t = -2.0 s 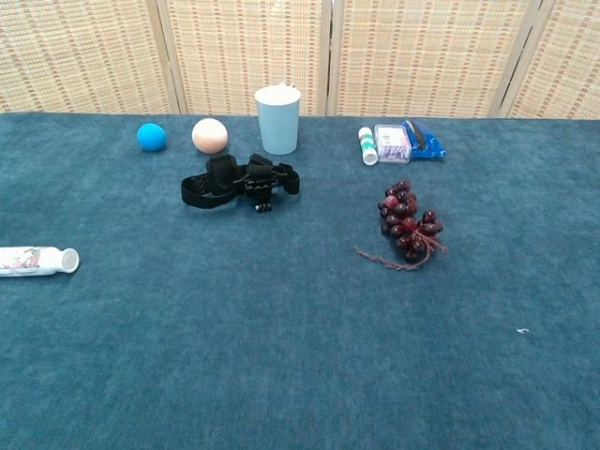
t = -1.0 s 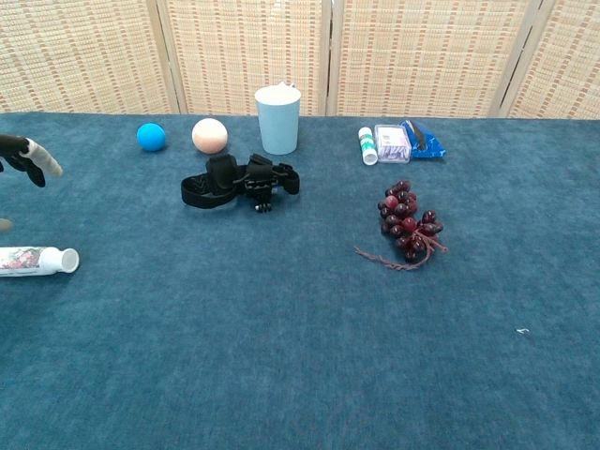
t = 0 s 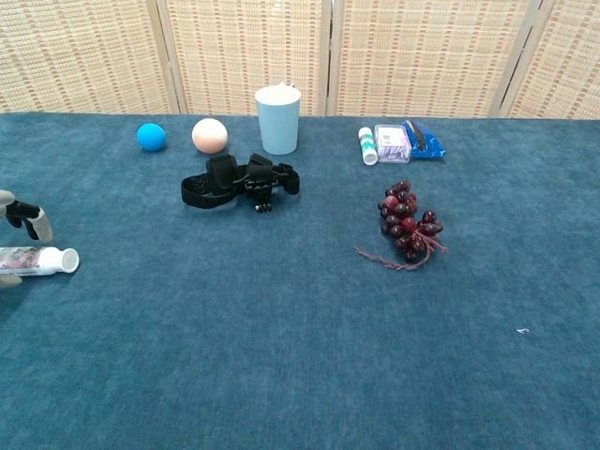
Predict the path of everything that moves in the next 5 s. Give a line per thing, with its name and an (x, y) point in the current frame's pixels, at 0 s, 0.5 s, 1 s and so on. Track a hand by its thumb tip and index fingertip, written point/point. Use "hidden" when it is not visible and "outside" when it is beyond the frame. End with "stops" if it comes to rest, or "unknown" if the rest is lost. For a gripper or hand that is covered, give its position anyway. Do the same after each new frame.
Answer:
white floral toothpaste tube: (26, 262) (25, 262) (24, 262) (26, 238) (50, 197) (88, 170) (119, 159) (134, 150) (132, 148) (145, 155) (160, 158)
left robot hand: (20, 280)/(48, 240) (18, 281)/(41, 247) (21, 277)/(38, 251) (29, 250)/(40, 227) (57, 209)/(64, 183) (99, 181)/(109, 154) (130, 169)/(144, 142) (149, 159)/(160, 132) (148, 157)/(157, 129) (161, 160)/(170, 132) (176, 165)/(183, 136)
right robot hand: outside outside outside outside outside (537, 104)/(489, 42) (423, 133)/(367, 85) (370, 148)/(329, 124) (327, 146)/(289, 121) (283, 143)/(240, 98) (258, 154)/(217, 107)

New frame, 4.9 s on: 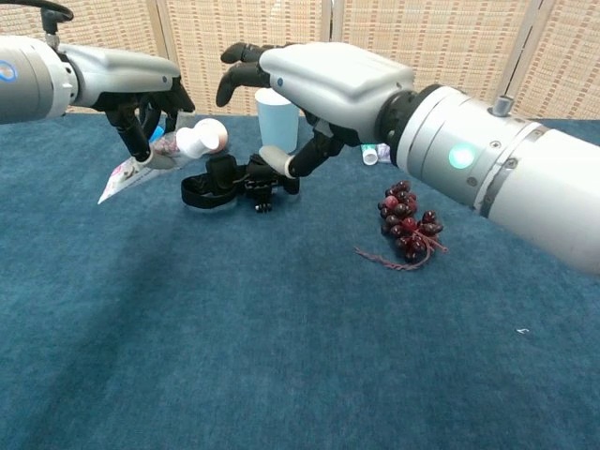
white floral toothpaste tube: (158, 157) (165, 161) (163, 164) (156, 163) (148, 160) (143, 158) (140, 155) (135, 155) (135, 155) (130, 155) (128, 160)
left robot hand: (174, 164)/(182, 135) (181, 168)/(188, 138) (180, 169)/(187, 140) (178, 169)/(185, 140) (177, 167)/(183, 139) (177, 166)/(183, 139) (176, 165)/(182, 138) (171, 165)/(176, 138) (171, 164)/(175, 137) (167, 163)/(172, 137) (162, 168)/(168, 140)
right robot hand: (262, 151)/(220, 104) (246, 167)/(205, 120) (243, 175)/(203, 130) (247, 178)/(207, 134) (253, 183)/(214, 142) (257, 187)/(219, 147) (263, 194)/(223, 150) (270, 199)/(231, 156) (274, 199)/(235, 159) (269, 214)/(235, 169) (266, 214)/(236, 174)

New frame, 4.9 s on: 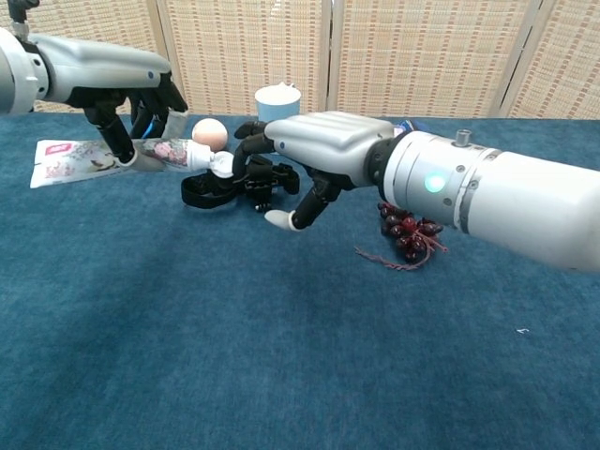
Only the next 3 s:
white floral toothpaste tube: (128, 159) (124, 164) (91, 172) (67, 212) (87, 232) (100, 243) (100, 243)
left robot hand: (163, 167)/(169, 140) (158, 171)/(165, 143) (127, 180)/(133, 154) (107, 217)/(113, 193) (97, 221)/(122, 195) (46, 185)/(87, 152) outside
right robot hand: (266, 216)/(236, 174) (265, 209)/(234, 174) (322, 148)/(284, 102) (390, 111)/(350, 58) (427, 102)/(387, 48) (550, 91)/(514, 8) outside

